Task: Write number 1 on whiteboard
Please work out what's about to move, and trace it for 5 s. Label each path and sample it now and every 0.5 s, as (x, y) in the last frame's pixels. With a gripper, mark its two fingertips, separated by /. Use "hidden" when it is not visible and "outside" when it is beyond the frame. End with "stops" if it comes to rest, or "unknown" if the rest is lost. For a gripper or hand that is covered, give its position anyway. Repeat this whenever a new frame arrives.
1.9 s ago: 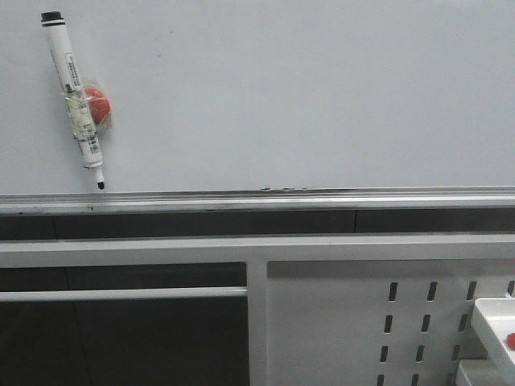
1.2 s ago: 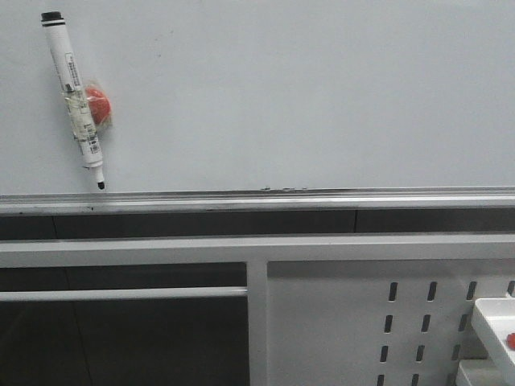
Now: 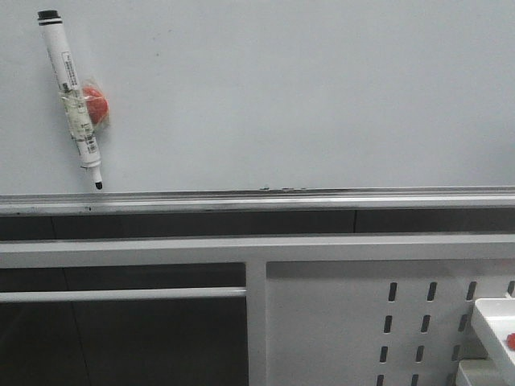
white marker with taped red magnet: (78, 101) (78, 101) (78, 101) (78, 101) (78, 101) (78, 101) (78, 101) (78, 101) (78, 101) (83, 99) (94, 81)
left gripper: outside outside outside (69, 153)/(16, 181) (80, 87)/(28, 101) (102, 100)/(58, 112) (120, 116)/(84, 125) (126, 143)/(91, 146) (123, 163)/(93, 159) (129, 162)/(101, 156) (139, 146)/(113, 138)

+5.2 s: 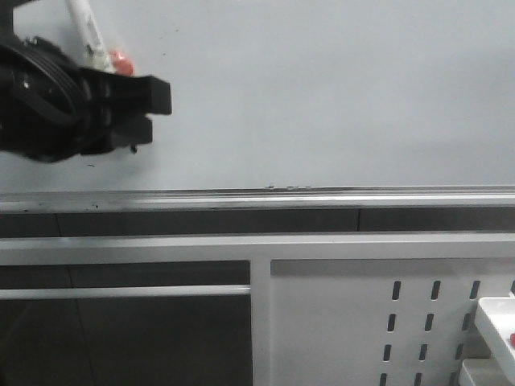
white marker with taped red magnet: (102, 63) hidden (222, 40) (217, 34) (208, 55) (165, 2) (294, 2) hidden hidden (305, 0) (306, 36)
left gripper: (145, 130)/(121, 122) (296, 55)/(286, 28) (243, 163)/(237, 122) (241, 159)/(235, 120) (223, 175)/(217, 135) (225, 101)/(192, 42) outside outside outside outside outside

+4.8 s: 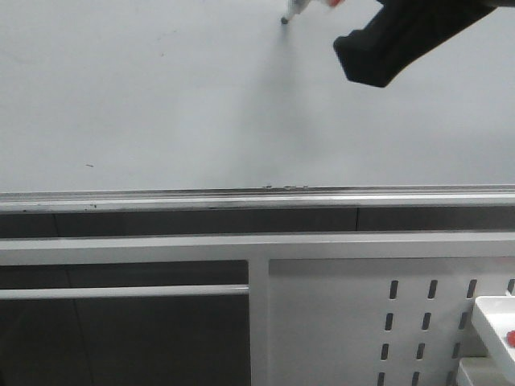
white marker with taped red magnet: (306, 0) (307, 90) (302, 132) hidden hidden hidden hidden hidden hidden hidden hidden
right gripper: outside (292, 91)/(326, 68) (286, 133)/(320, 109) outside outside outside outside outside outside outside outside

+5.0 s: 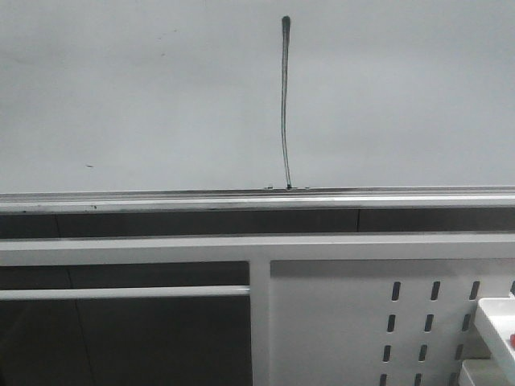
white marker with taped red magnet: hidden hidden hidden (192, 17) (196, 16) (200, 14) (203, 13) (205, 14) stops
left gripper: outside outside outside (211, 51)/(188, 48) (218, 50)/(194, 47) (225, 49)/(199, 46) (229, 48)/(203, 45) outside outside outside outside

